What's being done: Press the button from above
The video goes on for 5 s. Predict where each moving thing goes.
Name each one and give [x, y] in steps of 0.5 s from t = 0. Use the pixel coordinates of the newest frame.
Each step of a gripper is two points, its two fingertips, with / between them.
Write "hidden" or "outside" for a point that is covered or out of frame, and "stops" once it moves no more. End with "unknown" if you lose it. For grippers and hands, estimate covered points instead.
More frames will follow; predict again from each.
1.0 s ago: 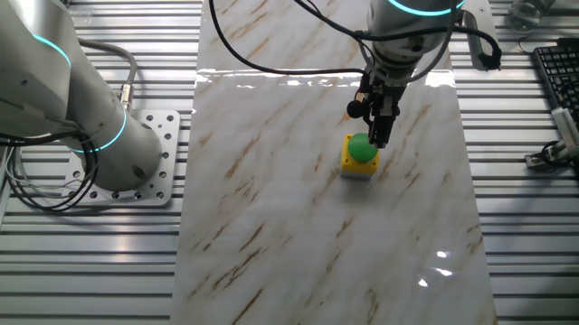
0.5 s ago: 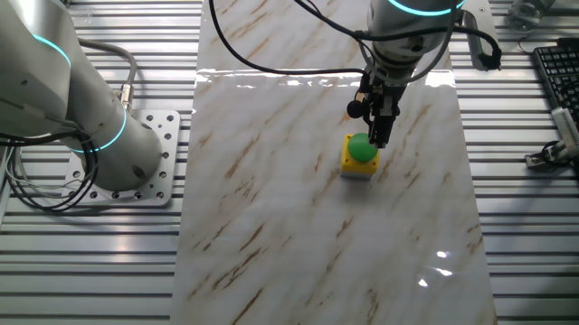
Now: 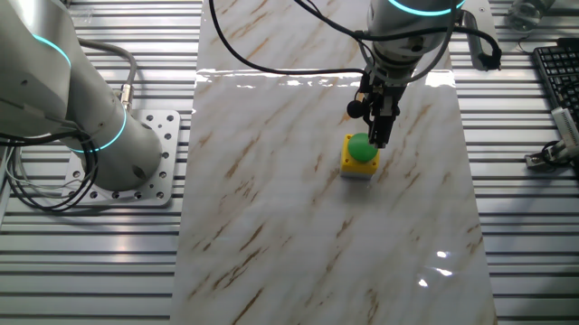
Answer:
gripper: [368, 94]/[372, 140] [368, 96]/[372, 140] [369, 111]/[371, 129] [368, 121]/[368, 121] [369, 121]/[369, 121] [369, 122]/[369, 122] [368, 123]/[368, 123] [369, 126]/[369, 126] [370, 131]/[370, 131] [370, 137]/[370, 137] [368, 143]/[368, 143]

